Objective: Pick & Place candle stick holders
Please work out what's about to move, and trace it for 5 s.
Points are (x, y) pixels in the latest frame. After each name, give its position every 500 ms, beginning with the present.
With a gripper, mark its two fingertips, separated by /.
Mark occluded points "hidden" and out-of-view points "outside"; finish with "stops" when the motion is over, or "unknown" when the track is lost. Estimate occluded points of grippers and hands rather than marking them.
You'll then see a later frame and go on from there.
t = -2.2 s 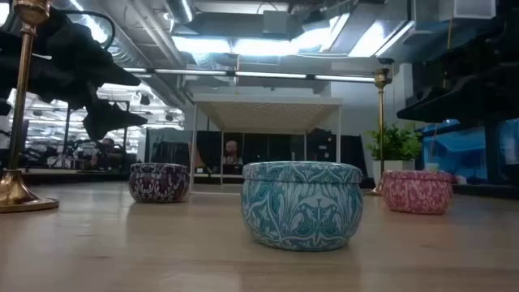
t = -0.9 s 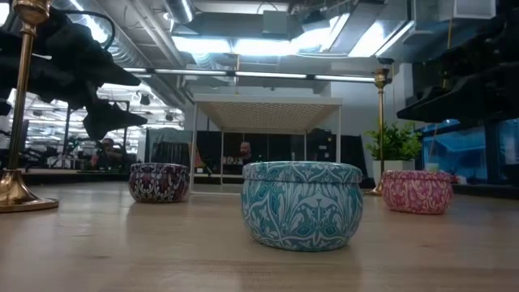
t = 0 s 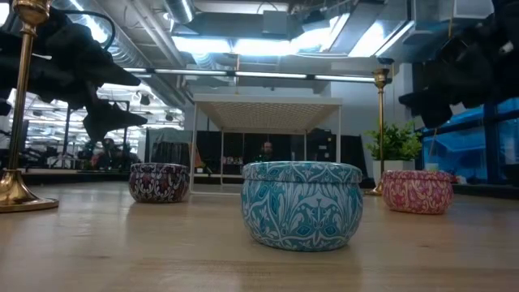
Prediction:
gold candlestick holder: (380, 132) (380, 132) (380, 132) (380, 132) (380, 132) (380, 132) (380, 129) (364, 82) (329, 49) (303, 61) (297, 71)
robot's right gripper: (414, 82)/(399, 100) (415, 44)/(398, 66) (404, 59)/(398, 72) (390, 95)/(391, 99) (379, 99)/(383, 99) (375, 105)/(379, 105) (375, 104)/(375, 104) (364, 45)/(364, 45) (324, 23)/(324, 23) (297, 49)/(297, 49) (295, 55)/(295, 55)

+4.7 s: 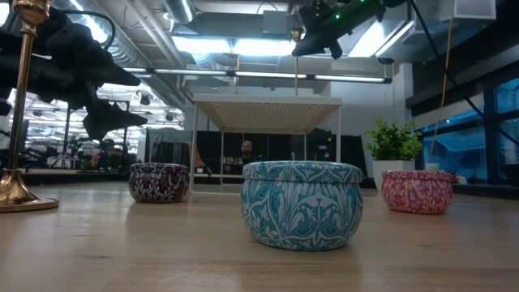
robot's right gripper: (295, 55)/(295, 55) (295, 55)/(295, 55) (292, 60)/(292, 60) (291, 62)/(293, 63) (302, 48)/(309, 54) (340, 46)/(346, 57) (413, 45)/(419, 61) (479, 0)/(480, 28) outside outside outside

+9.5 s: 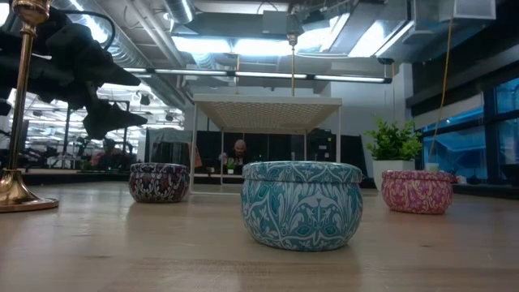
gold candlestick holder: hidden hidden hidden (399, 21) (328, 27) (310, 50) (306, 67) (301, 67) (296, 67) stops
robot's right gripper: outside outside outside outside (325, 9)/(327, 12) (313, 37)/(316, 40) (307, 62)/(310, 64) (306, 61)/(311, 65) (322, 61)/(327, 65) (358, 20)/(359, 26) (395, 11)/(389, 19)

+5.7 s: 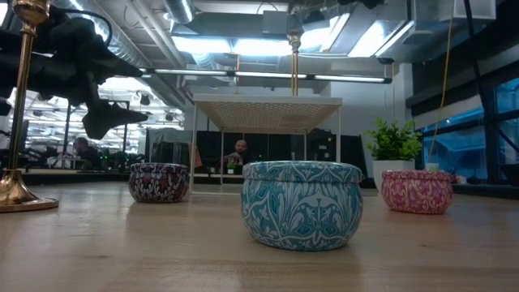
gold candlestick holder: (20, 103) (20, 103) (20, 103) (20, 103) (20, 103) (20, 103) (9, 101) (34, 86) (100, 66) (175, 47) (204, 42)
robot's left gripper: (147, 118)/(141, 77) (147, 117)/(142, 75) (128, 102)/(88, 51) (98, 96)/(17, 41) (68, 96)/outside (52, 74)/outside (39, 51)/(27, 43) (63, 44)/(60, 42) (143, 6)/(142, 4) (193, 7)/(193, 6) (212, 1)/outside
robot's right gripper: outside/(339, 0) outside outside outside outside outside outside outside outside/(245, 13) (191, 9)/(200, 25) (190, 9)/(195, 20)

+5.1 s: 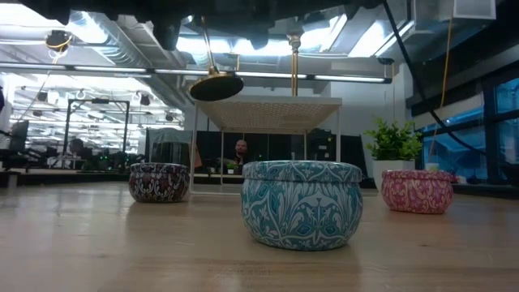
gold candlestick holder: (208, 42) (208, 44) (238, 18) (272, 15) (297, 42) (303, 55) stops
robot's left gripper: (212, 1)/outside (212, 1)/outside outside (187, 3)/outside (187, 16)/outside (189, 26)/(185, 9) (189, 28)/(186, 12) (188, 38)/(190, 27) (186, 52)/(191, 40) (190, 79)/(200, 67) (184, 111)/(194, 110)
robot's right gripper: (191, 11)/(194, 19) (195, 21)/(195, 22) outside outside (295, 45)/(295, 45) (297, 57)/(297, 57) (297, 60)/(299, 62) (315, 77)/(321, 86) (356, 85)/(351, 102) (361, 91)/(357, 107) (387, 98)/(374, 111)

